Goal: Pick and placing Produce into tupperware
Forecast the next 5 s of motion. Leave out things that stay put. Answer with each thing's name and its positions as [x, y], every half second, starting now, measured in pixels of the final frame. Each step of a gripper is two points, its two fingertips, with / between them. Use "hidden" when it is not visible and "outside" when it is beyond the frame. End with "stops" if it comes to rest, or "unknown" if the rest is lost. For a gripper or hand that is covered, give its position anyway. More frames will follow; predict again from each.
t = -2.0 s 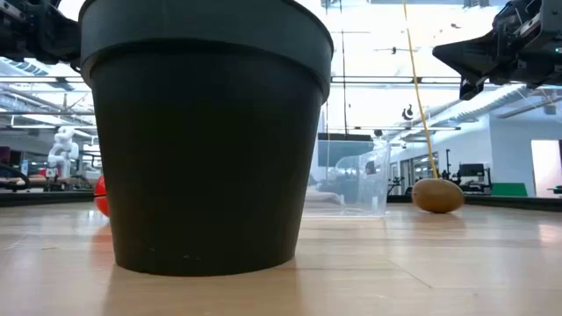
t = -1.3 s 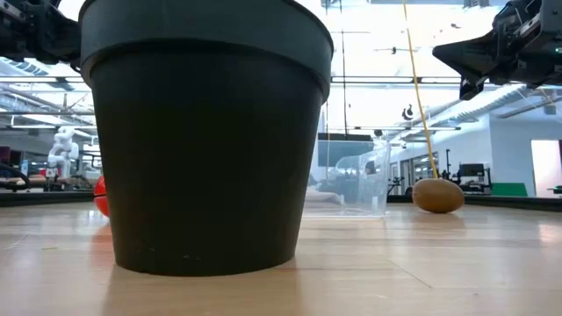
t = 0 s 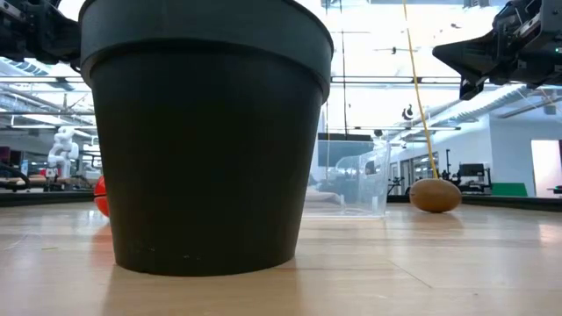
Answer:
robot's left gripper: [134, 29]/[131, 27] [134, 29]/[131, 27] [134, 29]/[131, 27] [134, 29]/[131, 27] [134, 29]/[131, 27] [134, 27]/[131, 25] outside [138, 2]/outside [150, 22]/[148, 19] [154, 36]/[153, 32] [165, 45]/[167, 34]
robot's right gripper: [434, 53]/[434, 53] [434, 53]/[434, 53] [434, 53]/[434, 53] [434, 53]/[434, 53] [434, 53]/[434, 53] [434, 53]/[434, 53] [435, 46]/[435, 46] [432, 44]/[432, 44] [424, 56]/[424, 56] stops

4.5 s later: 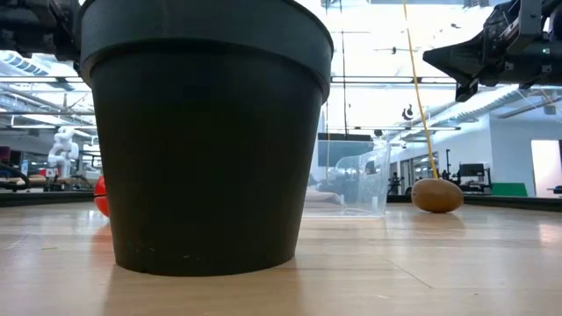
robot's left gripper: [154, 36]/[153, 32] [165, 45]/[167, 34] [174, 71]/[180, 63] [182, 114]/[193, 106] [187, 126]/[199, 117] [206, 116]/[213, 108] [202, 130]/[213, 117] [180, 146]/[196, 131] [171, 153]/[187, 141] [170, 168]/[187, 162] [174, 177]/[193, 171]

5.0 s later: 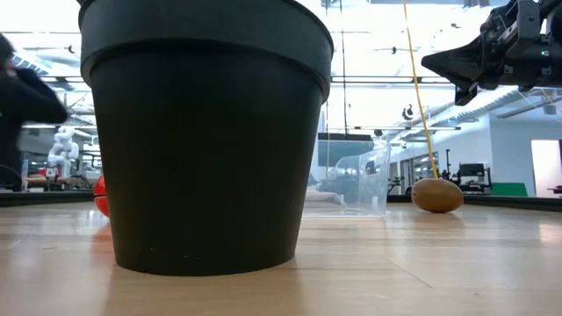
robot's left gripper: [174, 177]/[193, 171] [175, 186]/[190, 184] [183, 181]/[189, 180] [197, 131]/[202, 127] [199, 63]/[198, 53] [195, 28]/[190, 19] [192, 46]/[187, 37] [184, 28]/[174, 18] [183, 39]/[171, 30] [178, 46]/[165, 37] [178, 47]/[167, 38]

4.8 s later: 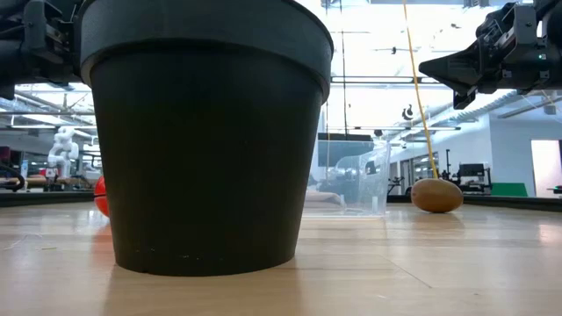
robot's left gripper: [177, 45]/[165, 37] [182, 52]/[176, 41] [209, 51]/[205, 43] [246, 55]/[242, 48] [284, 68]/[279, 60] [298, 72]/[294, 63] [301, 65]/[297, 53] [321, 85]/[319, 75] [326, 116]/[327, 107] [307, 132]/[309, 125] [294, 140]/[289, 137]

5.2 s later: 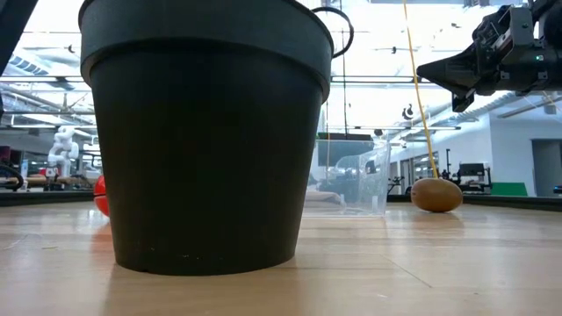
green toy vegetable: hidden hidden hidden hidden hidden [286, 181] [286, 187] [290, 184] [299, 178] [313, 181] [314, 189]
clear plastic container: [332, 178] [332, 178] [332, 178] [332, 178] [332, 178] [327, 178] [320, 178] [323, 176] [329, 171] [329, 169] [328, 176]
robot's left gripper: [292, 141]/[287, 137] [286, 150]/[280, 147] [288, 149]/[280, 147] [285, 150]/[277, 147] [288, 159]/[281, 158] [286, 174]/[277, 175] [284, 181]/[275, 182] [294, 178]/[280, 180] [313, 154]/[300, 157] [308, 153]/[295, 155] [304, 170]/[290, 175]

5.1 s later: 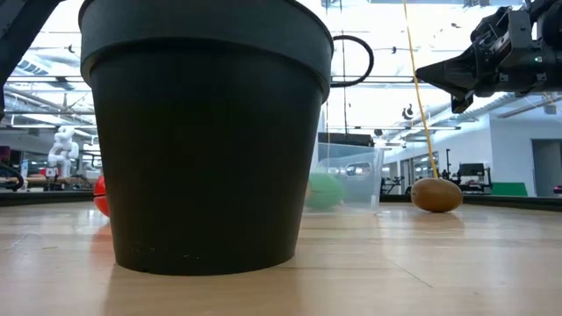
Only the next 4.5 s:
green toy vegetable: [313, 190] [314, 183] [314, 175] [333, 180] [357, 188] [367, 192] stops
clear plastic container: [328, 178] [334, 168] [339, 158] [347, 164] [355, 174] [358, 178] stops
robot's left gripper: [305, 172]/[291, 178] [313, 170]/[290, 181] [319, 166]/[293, 178] [338, 147]/[316, 157] [341, 131]/[320, 144] [294, 99]/[282, 106] [267, 105]/[264, 105] [241, 66]/[241, 66] [216, 31]/[216, 31] [192, 1]/[192, 1]

